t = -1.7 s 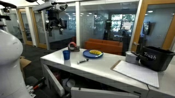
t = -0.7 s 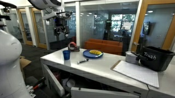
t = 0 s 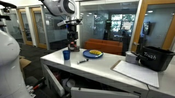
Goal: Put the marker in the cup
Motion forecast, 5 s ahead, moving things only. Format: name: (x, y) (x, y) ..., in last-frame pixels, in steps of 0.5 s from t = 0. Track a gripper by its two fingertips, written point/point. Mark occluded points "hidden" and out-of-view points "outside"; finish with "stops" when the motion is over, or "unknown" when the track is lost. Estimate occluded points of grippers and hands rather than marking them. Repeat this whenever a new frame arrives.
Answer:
black and white marker: (83, 61) (83, 61) (83, 61) (83, 61) (83, 61) (83, 61) (83, 61) (83, 61) (80, 56) (75, 49) (70, 42)
gripper: (75, 44)/(70, 44) (81, 49)/(76, 48) (82, 55)/(76, 53) (83, 58)/(76, 56) (86, 61)/(79, 59) (85, 63)/(79, 60) (84, 63)/(79, 61) (82, 62)/(81, 61) (81, 57)/(80, 57) (77, 47)/(76, 46) (71, 42)/(69, 41)

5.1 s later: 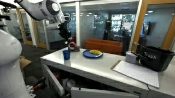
black and white marker: (69, 41) (69, 39) (70, 38) (70, 37) (70, 36) (69, 36) (68, 39) (68, 42) stops
gripper: (69, 41)/(68, 41) (70, 40)/(68, 40) (70, 38)/(68, 38) (72, 38)/(70, 38) (70, 38)/(69, 38) (70, 37)/(68, 37) (70, 42)/(68, 42) (69, 43)/(67, 43) stops

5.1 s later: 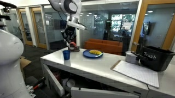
black and white marker: (67, 43) (67, 43) (66, 45) (66, 47) (66, 48) (66, 48) (66, 47) (66, 49) (66, 51) (66, 52) (67, 53)
gripper: (68, 44)/(66, 44) (66, 43)/(64, 43) (67, 45)/(65, 45) (67, 47)/(65, 47) (66, 48)/(64, 48) (66, 47)/(64, 47) (67, 46)/(65, 46) (67, 48)/(65, 48) (67, 50)/(65, 50) (68, 51)/(64, 51) (70, 50)/(62, 50)

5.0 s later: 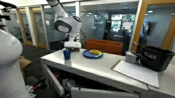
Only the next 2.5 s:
gripper: (70, 50)/(62, 50) (70, 44)/(61, 44) (79, 41)/(70, 40) (90, 39)/(81, 39) (87, 41)/(80, 40) (86, 40)/(78, 39)

